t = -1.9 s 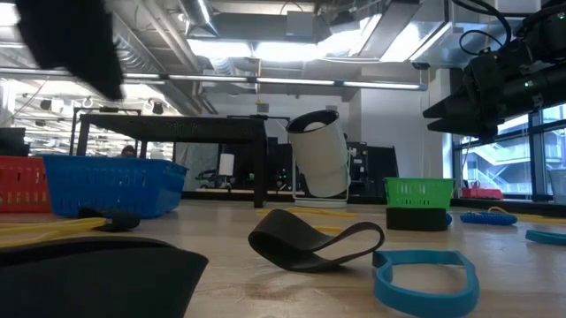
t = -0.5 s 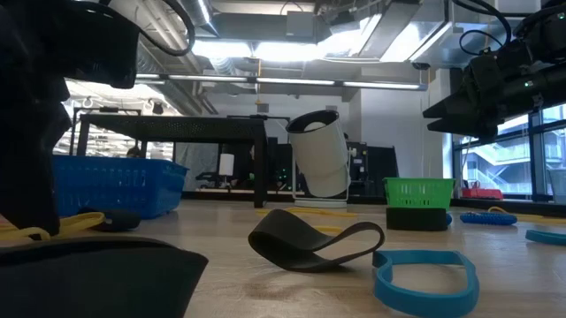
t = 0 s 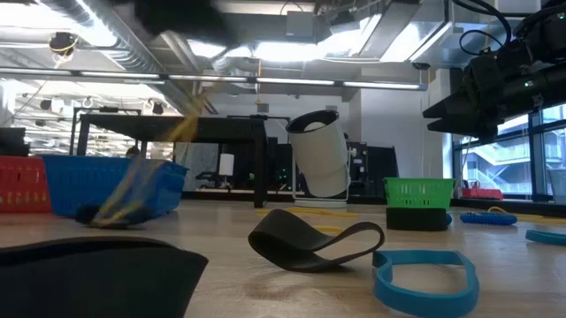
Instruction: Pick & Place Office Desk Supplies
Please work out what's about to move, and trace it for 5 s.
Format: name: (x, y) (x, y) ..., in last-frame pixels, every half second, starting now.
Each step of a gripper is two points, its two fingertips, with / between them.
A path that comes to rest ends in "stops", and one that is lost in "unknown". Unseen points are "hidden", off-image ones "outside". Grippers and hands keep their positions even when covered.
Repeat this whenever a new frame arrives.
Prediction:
long yellow rubber band: (155, 162) (302, 81) (312, 71) (230, 110) (180, 133) hidden hidden hidden hidden hidden hidden
robot's left gripper: (243, 43)/(243, 43) outside outside (246, 36)/(246, 36) (167, 84)/(167, 84) (123, 135)/(124, 135) (124, 136)/(130, 135) (187, 110)/(192, 94) (36, 152)/outside (44, 157)/outside (16, 191)/outside

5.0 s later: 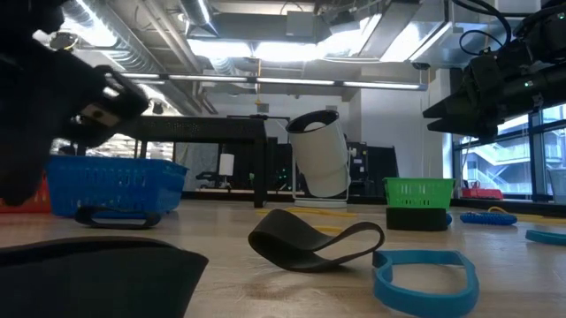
black elastic band: hidden hidden hidden hidden hidden (42, 224) hidden (250, 6) (230, 63) (187, 113) hidden
robot's left gripper: (16, 191)/outside outside (6, 196)/outside outside outside (3, 252)/outside outside outside (279, 74)/(280, 74) (132, 159)/(133, 159) (116, 174)/(119, 175)

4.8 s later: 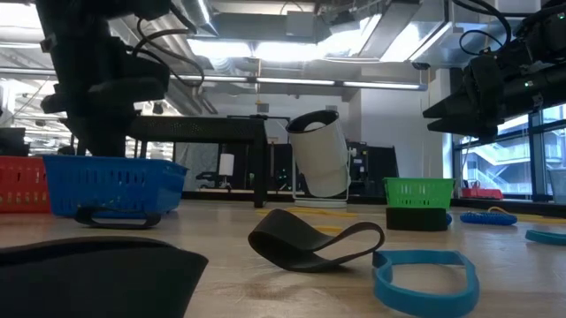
small yellow rubber band: (317, 231) (317, 231) (317, 231) (317, 231) (321, 212) (332, 164) (343, 117) (284, 121) (225, 125) hidden hidden
robot's left gripper: (119, 174)/(120, 174) (114, 173)/(123, 175) (221, 111)/(229, 109) (298, 167)/(292, 165) (289, 246)/(275, 256) (275, 256)/(274, 256) (358, 93)/(358, 93) outside (270, 55)/(270, 55) (128, 139)/(128, 139) (124, 162)/(125, 163)

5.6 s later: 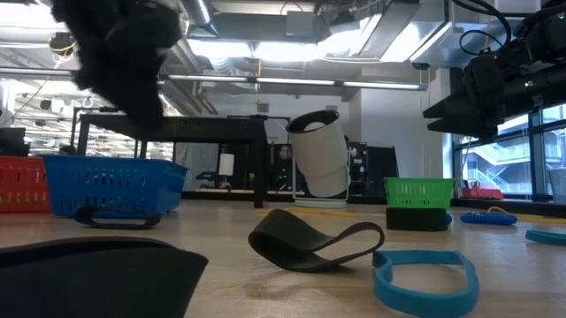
black elastic band: (118, 217) (118, 217) (118, 217) (118, 217) (116, 218) (112, 219) (124, 198) hidden hidden (172, 59) (157, 112)
robot's left gripper: (155, 130)/(164, 128) (251, 84)/(259, 71) (270, 100)/(278, 82) (213, 107)/(203, 82) (147, 197)/(119, 207) (142, 217)/(114, 232) (111, 227)/(109, 227) (278, 73)/(278, 73) outside (207, 50)/(207, 50) (154, 133)/(154, 133)
robot's right gripper: (422, 115)/(426, 127) (422, 115)/(426, 127) (422, 116)/(426, 126) (423, 115)/(425, 125) (422, 111)/(425, 126) (423, 111)/(425, 125) (423, 111)/(425, 125) (425, 92)/(422, 111) (436, 48)/(423, 73) (425, 53)/(417, 77) (416, 61)/(410, 84)

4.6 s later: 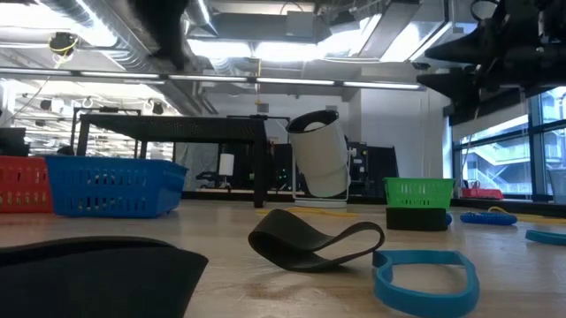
black elastic band: (172, 59) (153, 125) hidden hidden hidden hidden hidden hidden hidden hidden hidden
blue spiral hair tie: (428, 218) (428, 218) (428, 218) (428, 218) (428, 218) (428, 218) (428, 218) (428, 218) (431, 219) (418, 204) (349, 125)
robot's left gripper: (181, 71)/(181, 71) (156, 143)/(157, 143) (150, 169)/(150, 169) (148, 167)/(151, 166) (157, 133)/(161, 126) (231, 73)/(235, 60) (259, 34)/(261, 20) (254, 23)/(255, 7) (253, 20)/(253, 4) (254, 21)/(253, 5) (260, 36)/(266, 23)
robot's right gripper: (423, 55)/(415, 79) (415, 63)/(409, 85) (409, 72)/(406, 93) (407, 78)/(404, 99) (406, 66)/(401, 91) (421, 148)/(423, 160) (431, 188)/(426, 192) (422, 220)/(416, 217) (414, 218)/(406, 213) (412, 218)/(410, 217) (333, 108)/(333, 108)

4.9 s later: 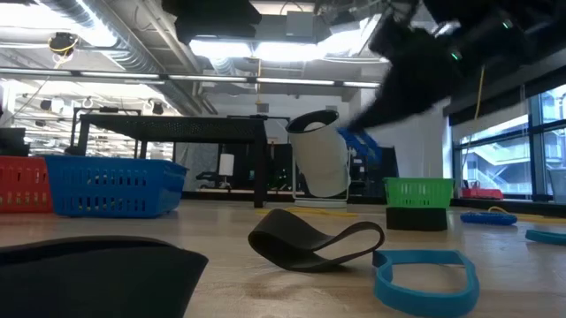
blue spiral hair tie: (359, 143) (307, 54) (305, 40) (305, 28) (288, 41) (192, 87) (58, 124) (26, 142) (23, 156) hidden hidden
robot's left gripper: (256, 33)/(261, 22) (276, 43)/(288, 24) (296, 43)/(309, 22) (304, 37)/(305, 36) (300, 43)/(301, 41) (177, 87)/(178, 86) (25, 131)/(27, 131) (21, 142)/(23, 143) (22, 158)/(24, 159) (24, 160)/(28, 162) (34, 125)/(42, 129)
robot's right gripper: (347, 131)/(347, 131) (305, 42)/(306, 42) (303, 15)/(303, 15) (303, 13)/(303, 13) (316, 23)/(319, 26) (356, 37)/(355, 45) (363, 51)/(362, 59) (393, 96)/(394, 100) (394, 97)/(395, 101) (416, 117)/(417, 120) (470, 185)/(472, 186)

